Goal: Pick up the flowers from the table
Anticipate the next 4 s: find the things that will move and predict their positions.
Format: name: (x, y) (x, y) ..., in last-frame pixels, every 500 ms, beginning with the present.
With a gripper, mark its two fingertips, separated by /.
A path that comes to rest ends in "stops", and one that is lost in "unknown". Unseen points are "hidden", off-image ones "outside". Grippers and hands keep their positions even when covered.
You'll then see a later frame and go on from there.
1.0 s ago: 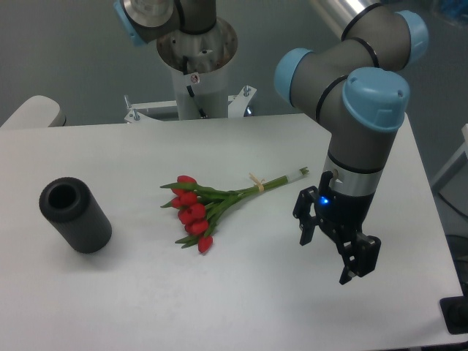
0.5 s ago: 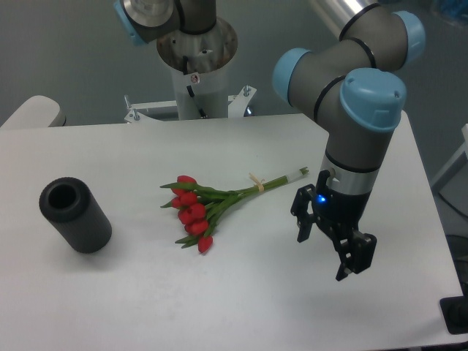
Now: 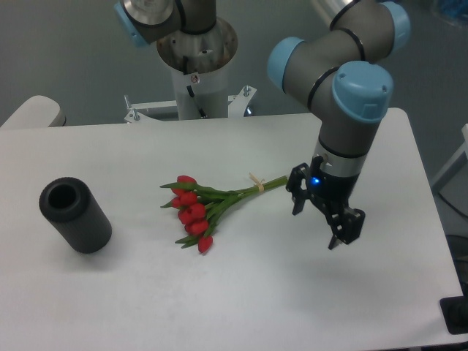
bouquet of red tulips: (218, 203) (218, 203) (218, 203) (218, 203) (218, 203) (218, 203) (219, 214) (213, 236) (192, 262)
gripper: (333, 243)/(300, 212) (302, 215)/(273, 185) (266, 202)/(237, 177) (253, 197)/(226, 173) (242, 202)/(217, 178) (237, 207)/(218, 189) (235, 209)/(226, 200) (238, 236)/(227, 226) (215, 268)/(203, 256)

